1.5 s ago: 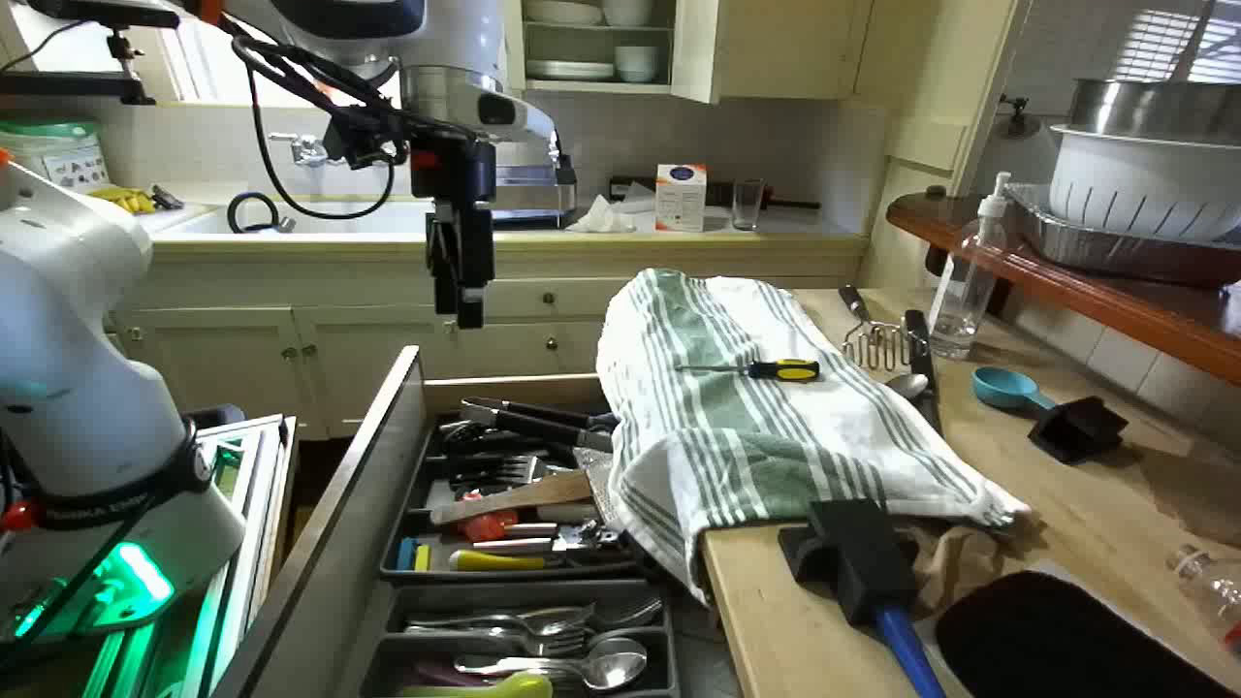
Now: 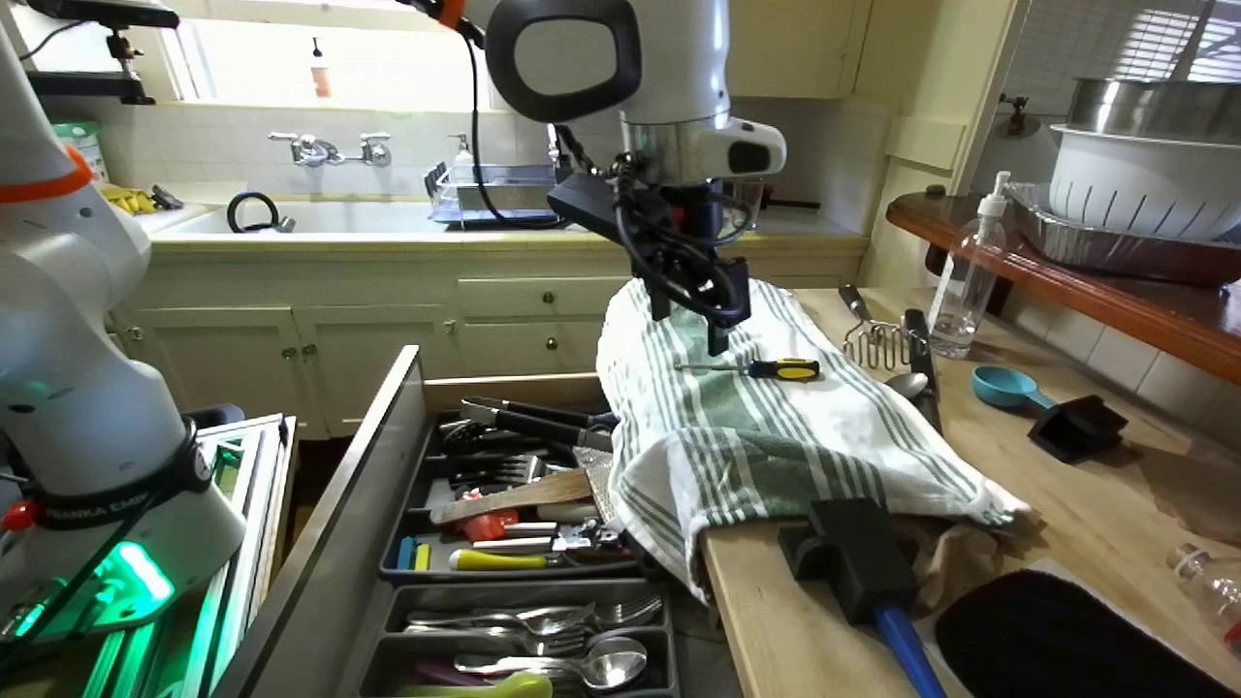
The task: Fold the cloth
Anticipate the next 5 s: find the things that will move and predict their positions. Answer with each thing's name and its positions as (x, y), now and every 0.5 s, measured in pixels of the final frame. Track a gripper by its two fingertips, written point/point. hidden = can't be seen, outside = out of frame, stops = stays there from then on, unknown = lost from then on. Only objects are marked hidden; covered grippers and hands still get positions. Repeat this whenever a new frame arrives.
white and green striped cloth: (768, 415) (768, 415) (768, 415) (768, 415) (768, 415) (767, 415) (766, 415) (753, 407) (726, 390) (708, 380) (698, 374)
gripper: (717, 354)/(663, 322) (758, 374)/(697, 340) (793, 394)/(735, 345) (838, 429)/(786, 369) (898, 482)/(844, 417) (924, 525)/(871, 457) (906, 532)/(882, 498) (879, 458)/(876, 454) (841, 335)/(839, 333) (764, 309)/(762, 307) (728, 305)/(726, 304)

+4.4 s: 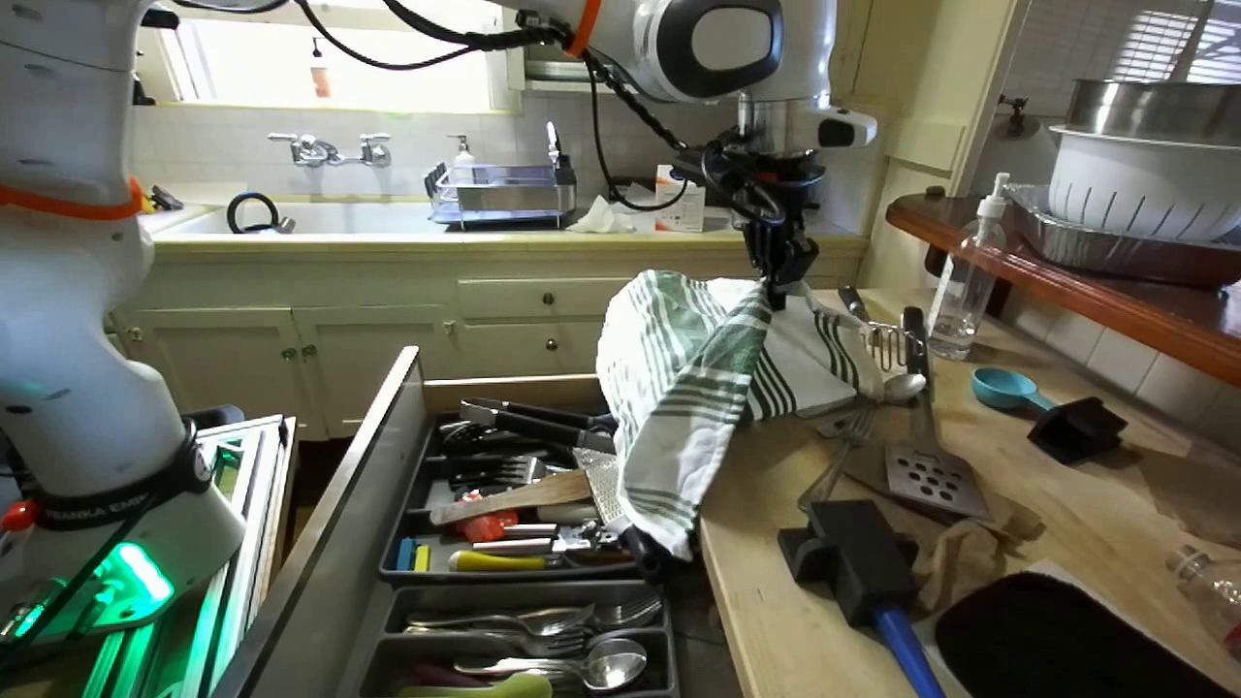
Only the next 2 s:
gripper: (775, 310)/(773, 309) (734, 305)/(732, 304) (715, 321)/(712, 319) (708, 311)/(685, 301) (714, 206)/(678, 192)

